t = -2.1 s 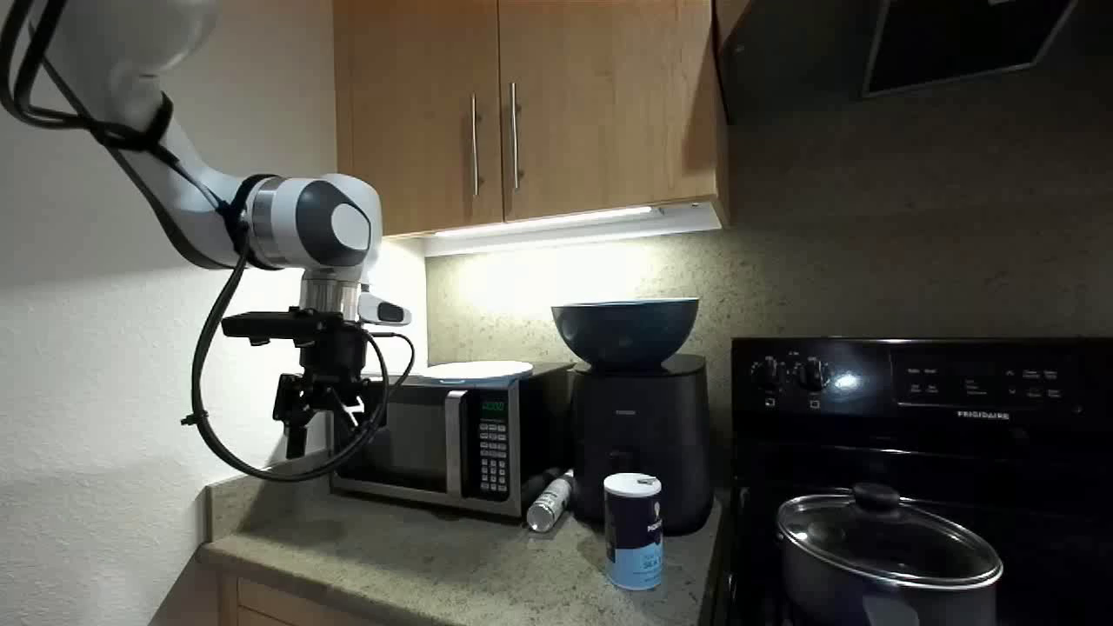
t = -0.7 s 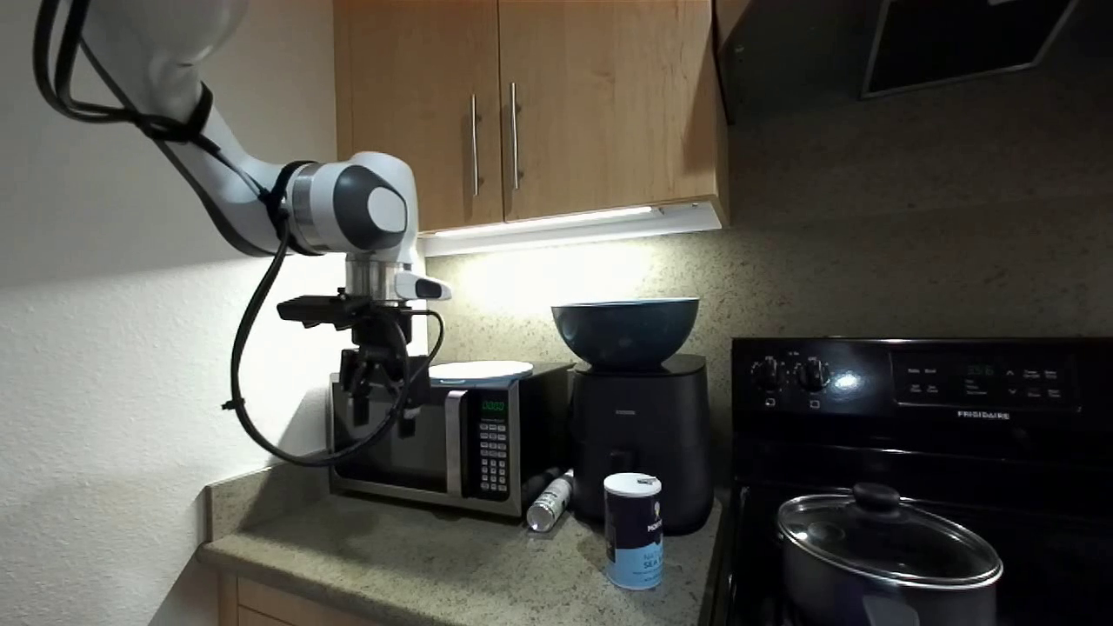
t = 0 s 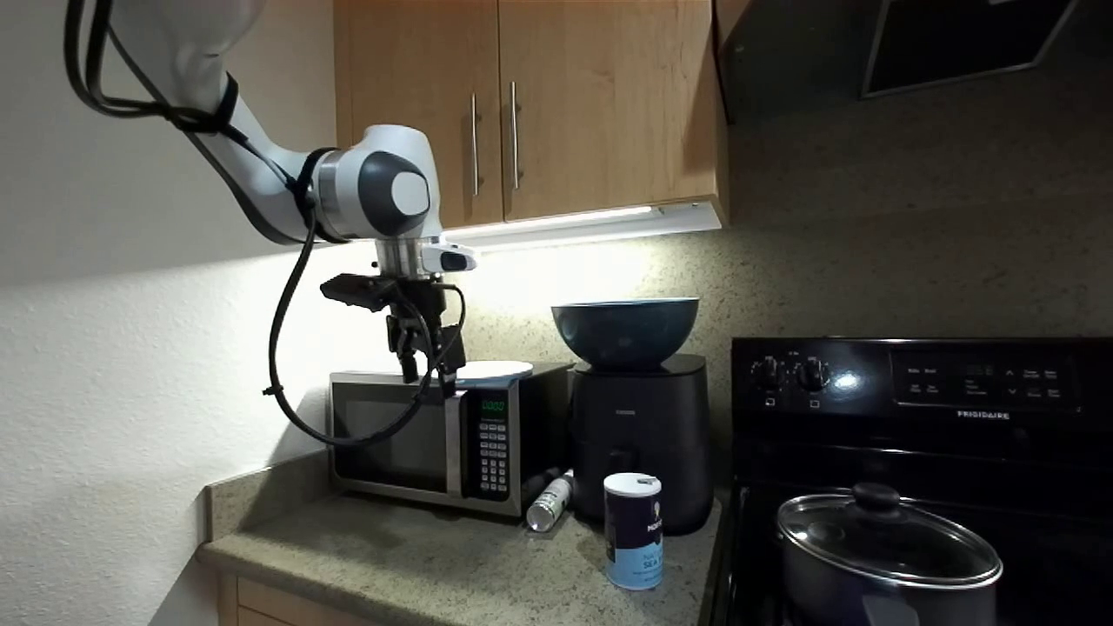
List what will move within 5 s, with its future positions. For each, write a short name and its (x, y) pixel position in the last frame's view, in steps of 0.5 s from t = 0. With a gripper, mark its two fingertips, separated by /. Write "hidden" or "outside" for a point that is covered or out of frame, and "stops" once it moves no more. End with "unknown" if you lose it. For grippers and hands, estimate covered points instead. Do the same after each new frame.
gripper: (447, 398)/(413, 385) (472, 392)/(446, 372) (475, 382)/(450, 361) (459, 371)/(441, 344) (428, 384)/(415, 353) (436, 387)/(424, 356) (443, 398)/(435, 365) (445, 405)/(437, 372) (449, 399)/(442, 377) (444, 385)/(441, 379) (445, 389)/(439, 376)

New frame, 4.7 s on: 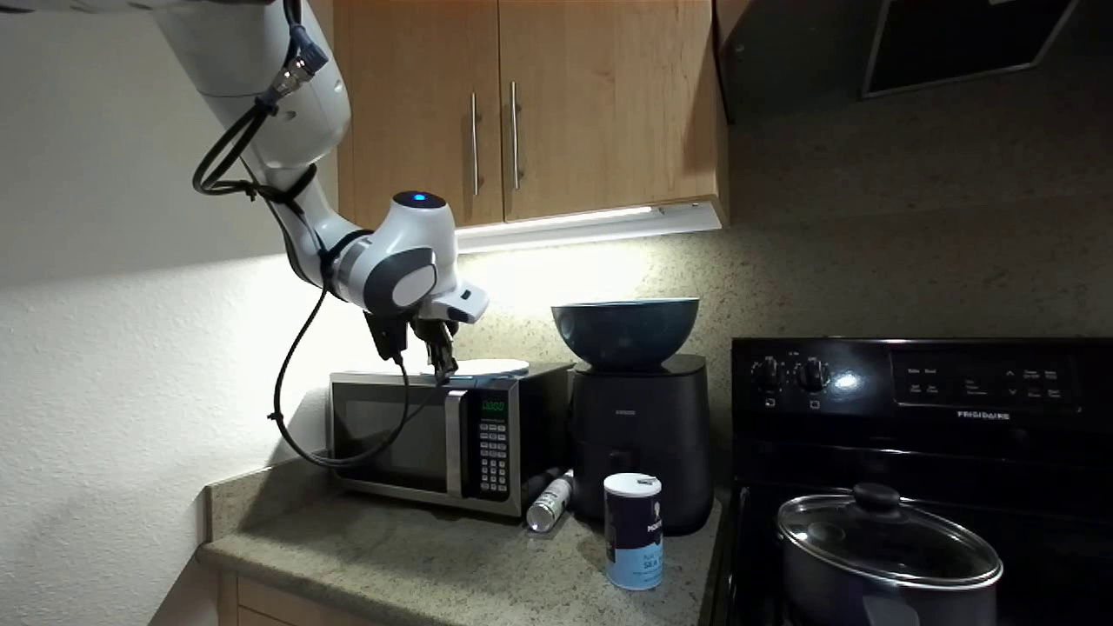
round translucent lid with blue rim: (473, 370) (473, 370) (474, 370) (476, 369) (477, 367) (478, 362) (488, 356) (517, 352) (518, 365) stops
gripper: (443, 384)/(441, 381) (443, 392)/(434, 373) (442, 391)/(431, 357) (447, 392)/(437, 358) (455, 386)/(448, 362) (457, 372)/(454, 363) (470, 355)/(468, 351) (508, 315)/(506, 312) (506, 315)/(505, 313) (522, 341)/(514, 327) (536, 372)/(522, 342)

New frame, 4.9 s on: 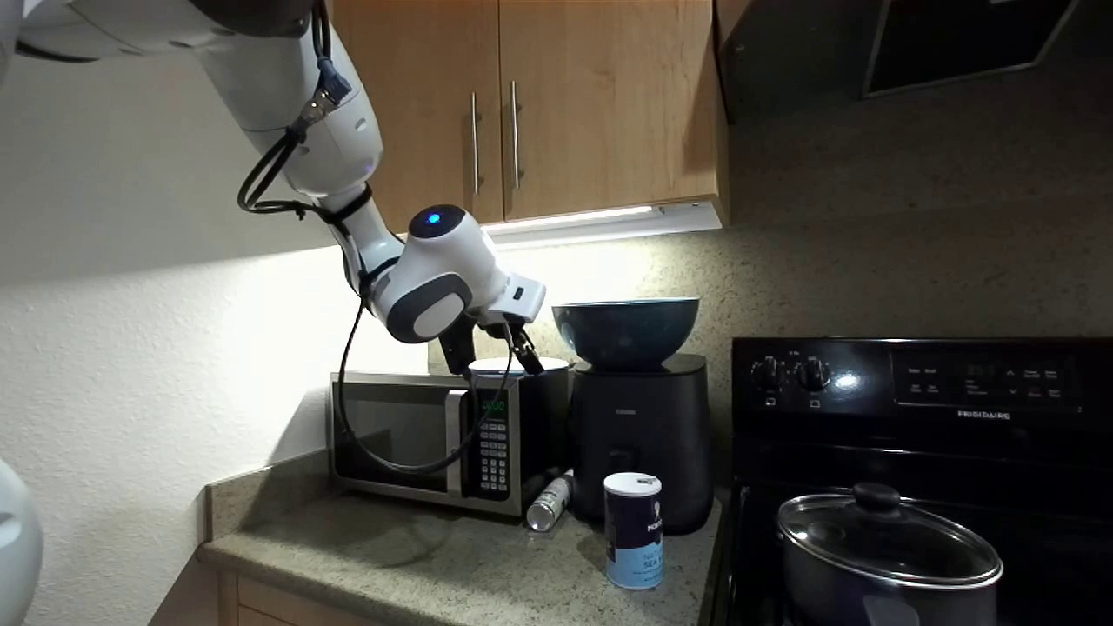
round translucent lid with blue rim: (518, 365) (518, 365) (518, 365) (518, 365) (518, 365) (518, 365) (516, 365) (514, 355) (512, 332) (522, 292) (544, 287)
gripper: (537, 372)/(523, 343) (533, 369)/(517, 335) (539, 373)/(524, 339) (536, 377)/(521, 343) (538, 376)/(523, 342) (541, 382)/(527, 348) (542, 376)/(533, 358) (542, 362)/(538, 354) (532, 304)/(530, 300) (532, 259)/(530, 255) (555, 253)/(553, 250)

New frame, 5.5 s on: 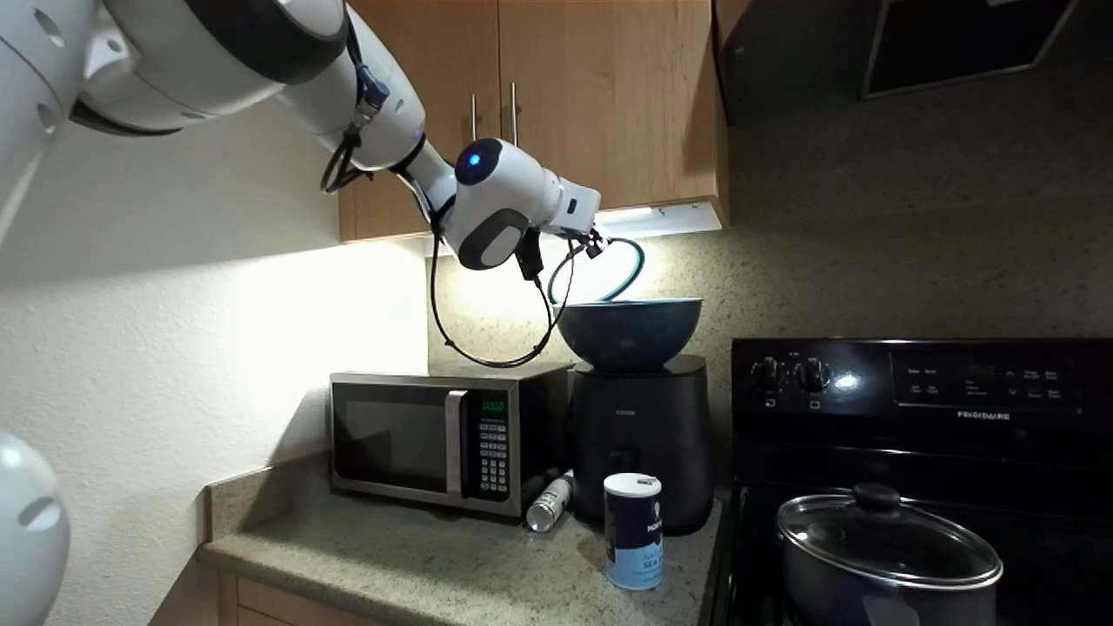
round translucent lid with blue rim: (596, 273) (599, 275) (600, 284) (611, 281) (624, 275) (614, 286) (604, 296) (612, 285) (613, 253) (609, 250) (615, 286)
gripper: (606, 243)/(605, 239) (609, 244)/(607, 240) (609, 262)/(608, 257) (623, 258)/(622, 253) (636, 248)/(634, 244) (618, 271)/(617, 267) (613, 291)/(612, 287) (621, 263)/(620, 259) (616, 219)/(615, 214) (610, 220)/(610, 216) (616, 280)/(616, 275)

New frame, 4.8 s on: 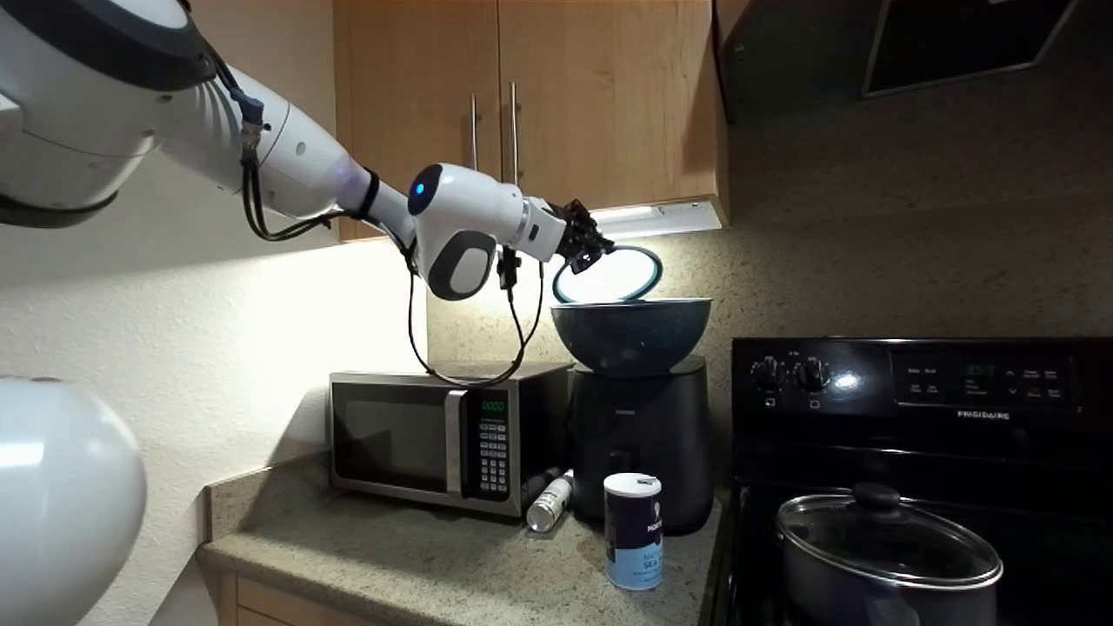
round translucent lid with blue rim: (607, 277) (626, 299) (628, 292) (696, 299) (764, 306) (835, 326) (835, 363) (774, 345) (746, 341) (722, 385) (707, 425)
large blue bowl: (631, 336) (631, 337) (633, 337) (659, 381) (685, 424) (706, 459) stops
gripper: (611, 253)/(611, 248) (626, 293)/(626, 288) (628, 282)/(628, 277) (657, 275)/(658, 270) (701, 295)/(703, 290) (818, 301)/(821, 295) (871, 344)/(874, 338) (788, 304)/(788, 300) (773, 303)/(772, 298) (733, 350)/(733, 345) (731, 394)/(732, 390)

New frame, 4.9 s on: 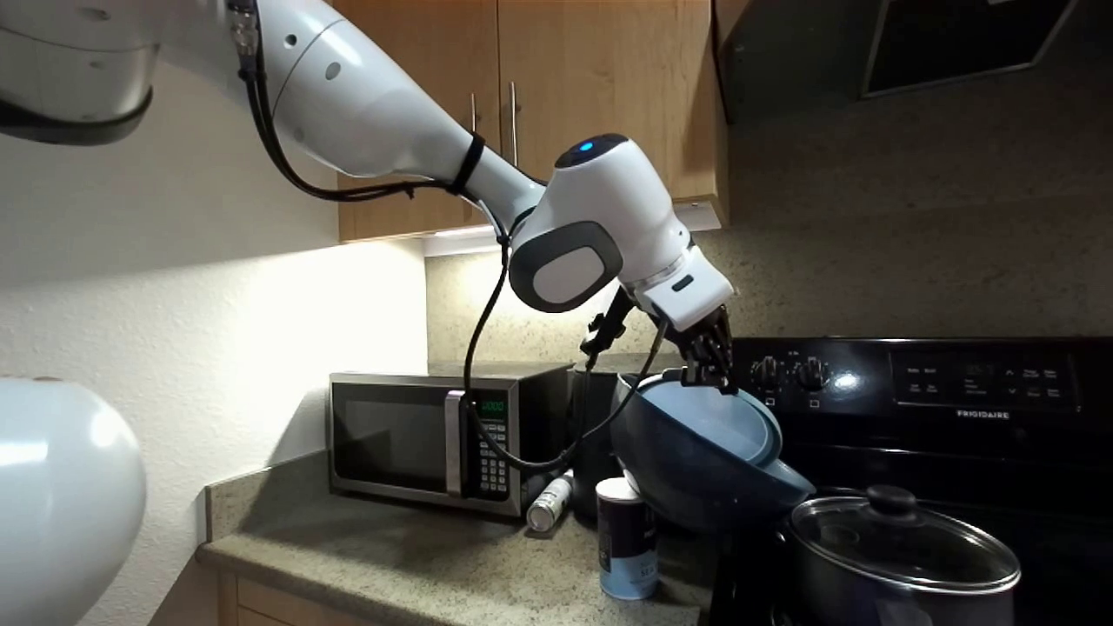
round translucent lid with blue rim: (704, 423) (714, 433) (717, 439) (693, 455) hidden hidden hidden hidden hidden hidden hidden
gripper: (731, 391)/(732, 386) (721, 394)/(725, 374) (718, 397)/(724, 369) (640, 393)/(649, 348) (615, 390)/(623, 346) (640, 364)/(651, 315) (649, 341)/(658, 291) (603, 351)/(620, 304) (588, 366)/(610, 321) (584, 392)/(614, 349) (575, 411)/(611, 370)

